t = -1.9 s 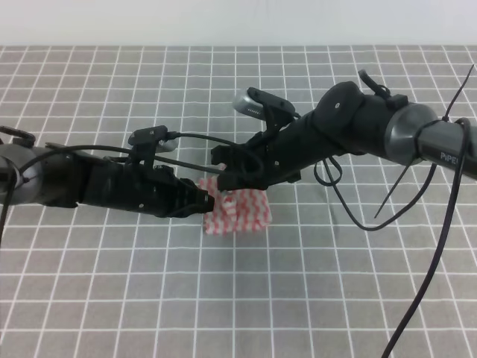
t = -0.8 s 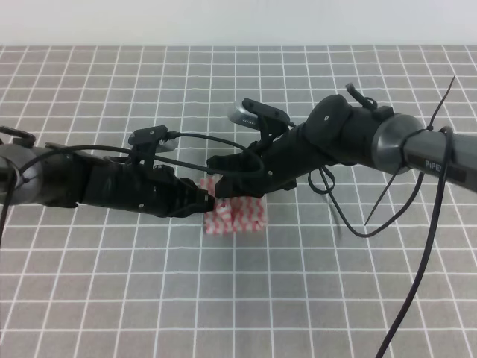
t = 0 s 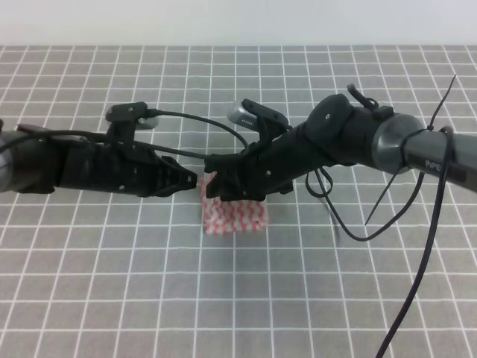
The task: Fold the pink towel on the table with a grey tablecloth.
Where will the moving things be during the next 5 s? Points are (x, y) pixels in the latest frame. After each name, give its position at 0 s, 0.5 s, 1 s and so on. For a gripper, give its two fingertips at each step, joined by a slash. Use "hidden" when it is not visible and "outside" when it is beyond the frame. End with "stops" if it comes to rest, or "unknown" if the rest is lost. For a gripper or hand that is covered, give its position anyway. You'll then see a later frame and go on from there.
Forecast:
left gripper: (196, 183)/(196, 177) (205, 174)/(205, 168) (226, 181)/(226, 175) (223, 207)/(224, 201) (219, 204)/(221, 198) (217, 191)/(219, 185) (217, 173)/(219, 167) (219, 181)/(220, 175) (220, 187)/(221, 181) (219, 188)/(221, 182) (222, 163)/(224, 157)
right gripper: (209, 196)/(208, 189) (230, 199)/(228, 193) (242, 203)/(240, 197) (246, 208)/(244, 202) (252, 207)/(250, 201) (258, 205)/(256, 199) (253, 188)/(252, 183) (252, 176)/(251, 170) (253, 167)/(251, 162) (261, 177)/(260, 171) (259, 172)/(258, 166)

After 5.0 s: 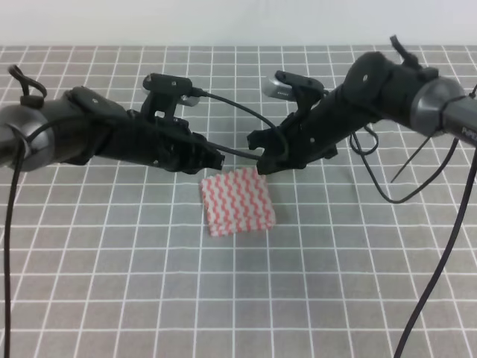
pink and white zigzag towel: (238, 202) (238, 202) (244, 202) (247, 203) stops
left gripper: (222, 163)/(224, 157) (225, 164)/(227, 158) (225, 164)/(227, 158) (242, 167)/(243, 161) (229, 161)/(231, 156) (163, 164)/(162, 157) (106, 186)/(103, 178) (68, 228)/(65, 221) (30, 271)/(27, 264) (7, 296)/(4, 290) (7, 296)/(4, 290)
right gripper: (259, 172)/(258, 166) (256, 195)/(253, 189) (264, 210)/(261, 204) (289, 185)/(286, 180) (335, 138)/(332, 133) outside outside outside outside outside outside

